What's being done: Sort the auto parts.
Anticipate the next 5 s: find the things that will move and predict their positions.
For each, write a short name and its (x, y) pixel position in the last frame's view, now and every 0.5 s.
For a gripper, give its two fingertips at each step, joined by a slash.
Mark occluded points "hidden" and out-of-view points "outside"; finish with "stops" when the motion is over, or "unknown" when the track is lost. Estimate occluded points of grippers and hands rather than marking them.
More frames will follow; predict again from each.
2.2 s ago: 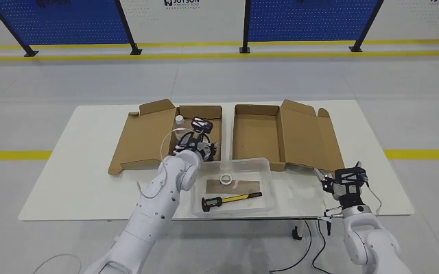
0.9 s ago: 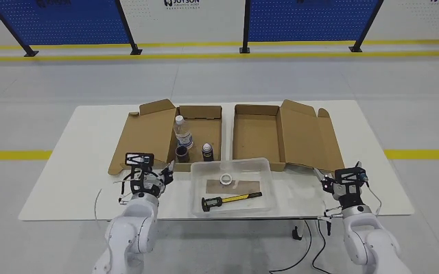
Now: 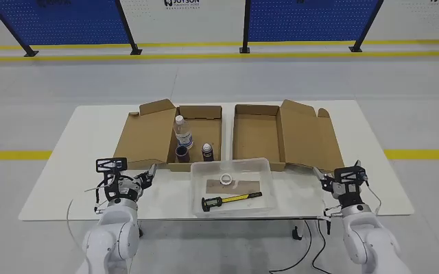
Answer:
robot's right gripper: (313, 167)/(358, 161) (277, 165)/(316, 143) (245, 201)/(265, 162) (243, 204)/(258, 164) (242, 203)/(257, 163) (236, 194)/(248, 156) (233, 201)/(236, 172) (228, 204)/(229, 183) (224, 206)/(223, 188) (221, 208)/(221, 191) (221, 209)/(220, 193)

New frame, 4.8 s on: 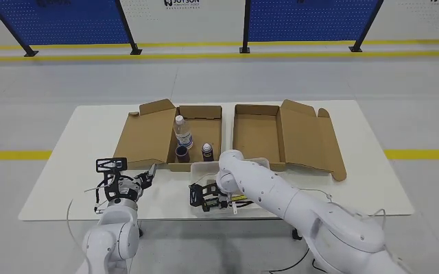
black and yellow caliper: (230, 201) (228, 199) (226, 195) (225, 187) (231, 176) (243, 153) (258, 134) (276, 125) (281, 126) (278, 130) (266, 139)
robot's right gripper: (221, 209)/(220, 193) (221, 207)/(221, 196) (216, 198)/(217, 190) (213, 189)/(215, 181) (221, 174)/(225, 165) (233, 150)/(239, 144) (253, 125)/(261, 122) (274, 113)/(282, 112) (279, 116)/(287, 116) (274, 119)/(284, 120) (268, 120)/(287, 120)

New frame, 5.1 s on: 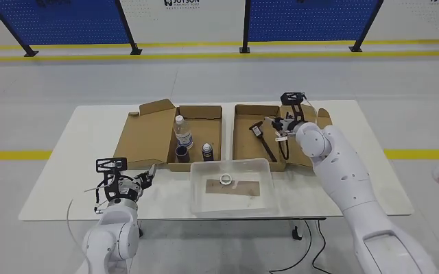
white tape roll: (226, 179) (226, 179) (226, 179) (226, 179) (226, 179) hidden hidden (216, 191) stops
robot's right gripper: (265, 119)/(288, 118) (243, 129)/(270, 112) (225, 175)/(241, 151) (220, 193)/(230, 172) (221, 195)/(230, 172) (218, 197)/(226, 173) (216, 197)/(221, 181) (209, 205)/(214, 187) (217, 191)/(222, 176) (218, 192)/(222, 180) (217, 191)/(221, 180)

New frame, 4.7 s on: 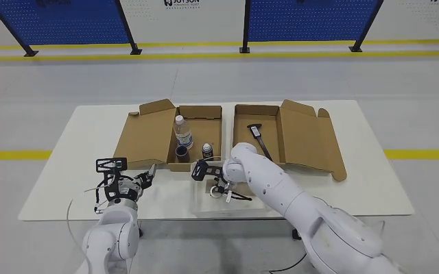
white tape roll: (216, 192) (216, 192) (213, 189) (202, 178) (212, 165) (222, 152) (233, 139) (254, 129) (255, 135) (256, 141) (256, 144)
robot's right gripper: (217, 192)/(222, 180) (218, 191)/(221, 183) (215, 185)/(216, 184) (203, 174)/(204, 173) (207, 167)/(208, 167) (214, 161)/(214, 160) (235, 134)/(236, 133) (259, 125)/(260, 125) (264, 139)/(265, 139) (255, 141)/(263, 139) (248, 130)/(265, 127)

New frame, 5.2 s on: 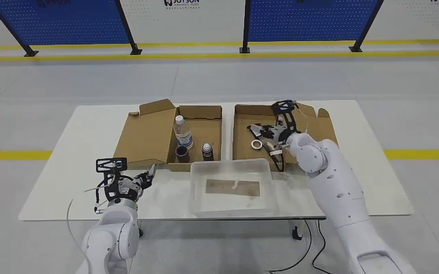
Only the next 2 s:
robot's right gripper: (251, 126)/(277, 121) (284, 123)/(316, 117) (307, 141)/(340, 134) stops

